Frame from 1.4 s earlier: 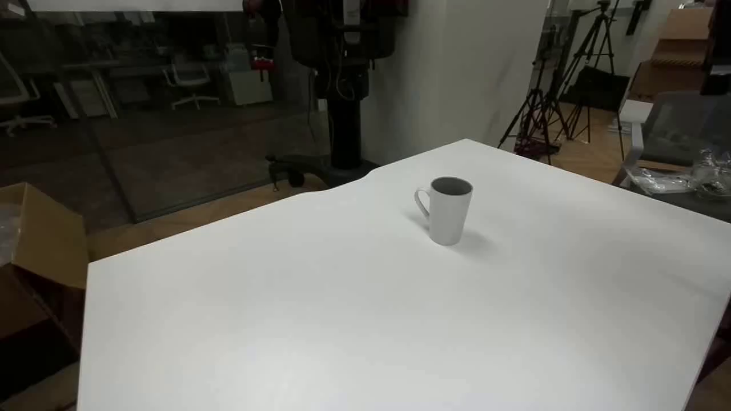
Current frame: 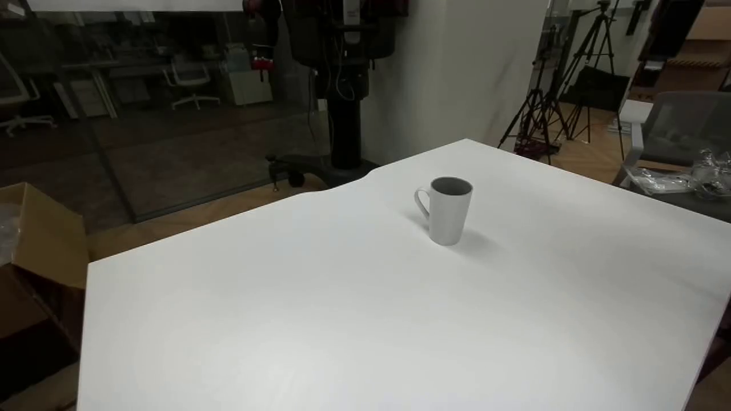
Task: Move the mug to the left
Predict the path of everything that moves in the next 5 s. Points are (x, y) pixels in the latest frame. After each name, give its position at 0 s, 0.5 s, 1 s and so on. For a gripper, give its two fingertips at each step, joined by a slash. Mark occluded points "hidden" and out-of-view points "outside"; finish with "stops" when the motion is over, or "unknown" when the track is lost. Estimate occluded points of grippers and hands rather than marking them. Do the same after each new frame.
gripper: (646, 58)/(643, 83) (598, 75)/(604, 99) (575, 102)/(590, 119) (529, 131)/(548, 145) (512, 126)/(518, 143) (500, 132)/(501, 151) (482, 160)/(489, 182) (475, 170)/(483, 193) (458, 176)/(462, 202) (447, 192)/(449, 215) (444, 206)/(444, 216)

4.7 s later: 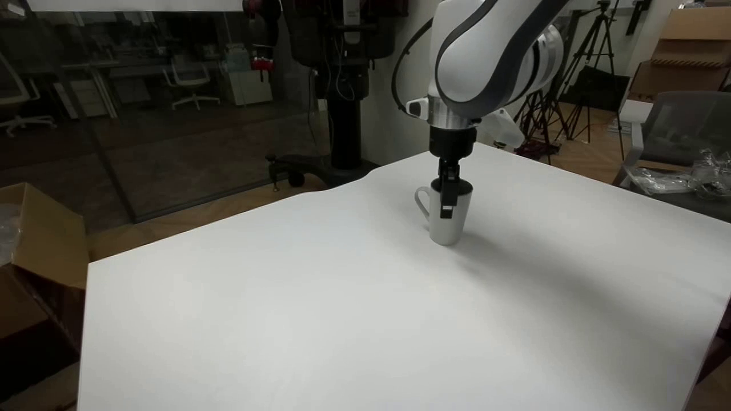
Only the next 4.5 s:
white mug: (447, 210) (444, 211) (440, 212) (441, 213) (439, 213) (428, 229) (424, 237) stops
gripper: (445, 199)/(446, 217) (444, 209)/(444, 214) (445, 208)/(445, 211) (446, 209)/(446, 211) (444, 211)/(445, 214) (435, 227)/(435, 230) (428, 236)/(429, 239) (429, 238)/(429, 242) (426, 223)/(427, 242) (420, 197)/(422, 227)

